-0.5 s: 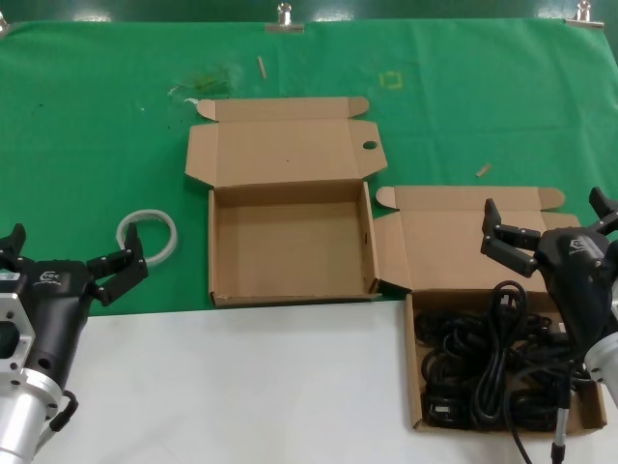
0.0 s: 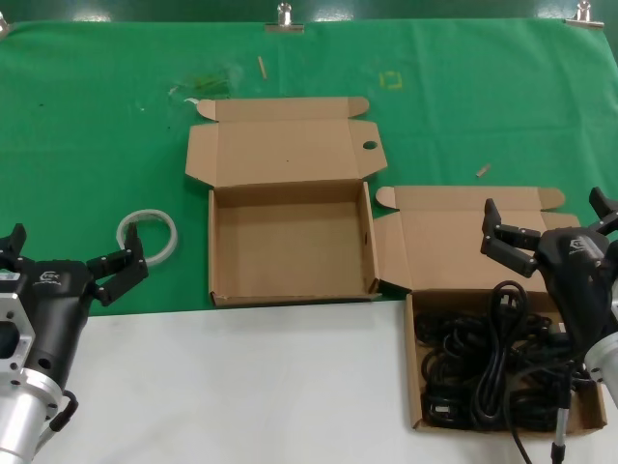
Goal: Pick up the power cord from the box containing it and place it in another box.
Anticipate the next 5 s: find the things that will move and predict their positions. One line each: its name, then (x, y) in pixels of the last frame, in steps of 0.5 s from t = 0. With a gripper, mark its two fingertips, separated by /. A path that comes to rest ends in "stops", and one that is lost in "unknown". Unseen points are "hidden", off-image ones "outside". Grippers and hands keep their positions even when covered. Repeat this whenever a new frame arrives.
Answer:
bundled black power cord: (499, 352) (499, 352) (499, 352) (499, 352) (499, 352) (496, 351) (495, 345) (452, 211) (406, 194) (359, 206) (313, 218)
robot's left gripper: (28, 215)/(137, 220) (33, 213)/(134, 217) (51, 207)/(122, 210) (71, 203)/(107, 205) (84, 202)/(95, 203) stops
robot's right gripper: (486, 202)/(588, 190) (420, 200)/(516, 186) (460, 279)/(551, 291) (465, 303)/(551, 325) (468, 301)/(541, 322) (478, 300)/(521, 314) (493, 293)/(514, 299) (456, 154)/(469, 158) (363, 132)/(374, 136) (298, 179)/(308, 183) (293, 182)/(303, 185)

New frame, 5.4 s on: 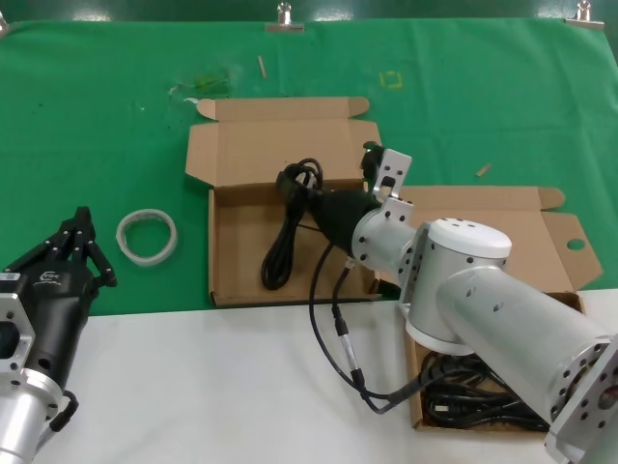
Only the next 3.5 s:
robot's left gripper: (86, 202)/(93, 202) (86, 202)/(93, 202) (86, 202)/(93, 202) (85, 202)/(94, 202) (76, 203)/(102, 204) (66, 204)/(111, 206) (57, 206)/(118, 208) (38, 211)/(132, 215)
robot's right gripper: (286, 180)/(304, 185) (281, 169)/(316, 178) (318, 91)/(379, 103) (368, 57)/(449, 60) (388, 102)/(471, 101) (413, 141)/(499, 137) (441, 172)/(531, 166) (471, 196)/(567, 187)

